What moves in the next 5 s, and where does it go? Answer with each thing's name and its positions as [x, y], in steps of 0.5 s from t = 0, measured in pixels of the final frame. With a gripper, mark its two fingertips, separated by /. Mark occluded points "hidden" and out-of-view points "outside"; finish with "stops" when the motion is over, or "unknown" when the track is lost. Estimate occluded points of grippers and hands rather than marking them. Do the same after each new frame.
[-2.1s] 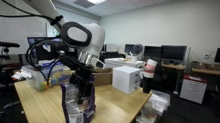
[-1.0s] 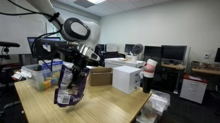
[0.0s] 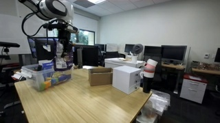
purple snack bag: [64, 56] [55, 54] [50, 59] [60, 63] [59, 64] stops
gripper: [63, 59]/[62, 59] [54, 54]/[53, 54] [52, 61]/[50, 61] [60, 65]/[59, 65] [59, 66]/[58, 66] [60, 66]/[57, 66] [63, 65]/[55, 64] [65, 62]/[55, 60] [57, 60]/[47, 54] [60, 58]/[52, 50] [73, 62]/[63, 58]

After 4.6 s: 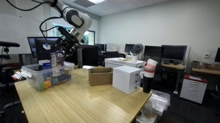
gripper: [64, 58]/[55, 51] [74, 64]/[64, 60] [82, 69]/[73, 67] [83, 71]/[75, 69] [86, 70]/[78, 68] [88, 69]/[81, 67] [85, 61]/[78, 60] [86, 51]/[80, 51] stops

